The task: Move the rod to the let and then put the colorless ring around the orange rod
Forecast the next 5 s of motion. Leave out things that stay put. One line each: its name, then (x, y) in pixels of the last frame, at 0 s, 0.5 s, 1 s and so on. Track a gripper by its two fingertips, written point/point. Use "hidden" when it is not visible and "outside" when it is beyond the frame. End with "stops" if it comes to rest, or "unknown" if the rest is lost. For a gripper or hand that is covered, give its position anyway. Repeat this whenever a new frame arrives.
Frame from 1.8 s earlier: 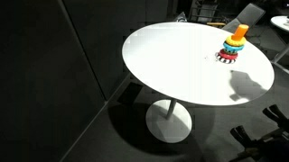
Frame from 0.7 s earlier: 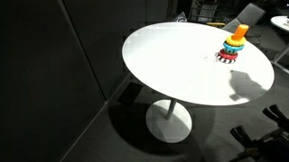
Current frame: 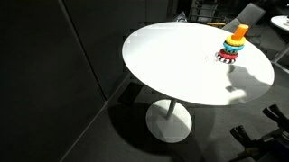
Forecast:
gripper: outside outside outside/(275, 12) (287, 10)/(270, 12) (281, 9)/(264, 11) (265, 16)/(249, 18) (256, 23)/(240, 25) (251, 27)/(236, 29) (246, 30)/(239, 31) (250, 26)/(243, 27) (245, 25)/(238, 27)

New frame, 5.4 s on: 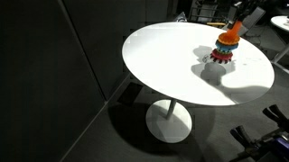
orange rod with stacked colorful rings: (226, 45) (218, 46) (212, 49) (210, 53) (208, 57) stops
gripper: (237, 26)/(230, 28) (229, 26)/(222, 29) (222, 30)/(216, 32) (220, 34)/(213, 38) (226, 28)/(213, 34) (235, 23)/(221, 28) (242, 27)/(227, 30) (240, 33)/(226, 36) (239, 35)/(225, 38) (239, 36)/(224, 39) (234, 44)/(220, 47)

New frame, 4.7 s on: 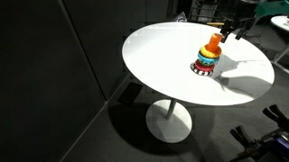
gripper: (237, 40)/(223, 43) (231, 47)/(218, 50) (226, 50)/(213, 53) (221, 51)/(208, 55) (219, 53)/(207, 56) (219, 55)/(207, 58) (219, 55)/(207, 58) (218, 55)/(206, 57) (217, 56)/(205, 59) (216, 56)/(205, 59) (218, 50)/(206, 53)

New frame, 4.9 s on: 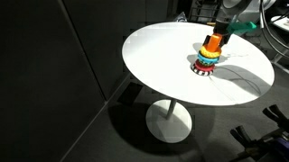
clear plastic ring: hidden (213, 43) (214, 34) (216, 27) (219, 27) (221, 29) (221, 33) (222, 38) (218, 44) (216, 49) (216, 49)
gripper: (217, 51)/(206, 54) (219, 42)/(207, 44) (219, 30)/(206, 32) (220, 24)/(209, 25) (226, 22)/(214, 23) (226, 27)/(214, 29) (226, 32)/(215, 34) (227, 35)/(217, 38) (228, 35)/(218, 40) (228, 35)/(217, 39) (228, 31)/(217, 34)

